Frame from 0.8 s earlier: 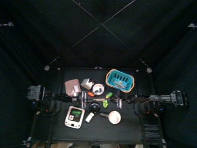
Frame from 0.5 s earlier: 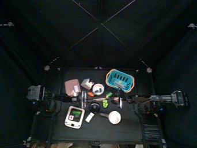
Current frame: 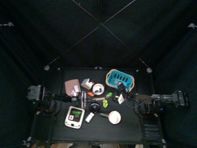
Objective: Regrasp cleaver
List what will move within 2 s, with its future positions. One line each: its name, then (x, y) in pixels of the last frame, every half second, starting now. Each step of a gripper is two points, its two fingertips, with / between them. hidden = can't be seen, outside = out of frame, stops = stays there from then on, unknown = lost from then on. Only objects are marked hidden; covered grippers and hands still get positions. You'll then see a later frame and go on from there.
robot's right gripper: (111, 98)/(114, 93) (113, 99)/(116, 94) (111, 100)/(112, 93) (110, 101)/(111, 94) (110, 100)/(111, 96)

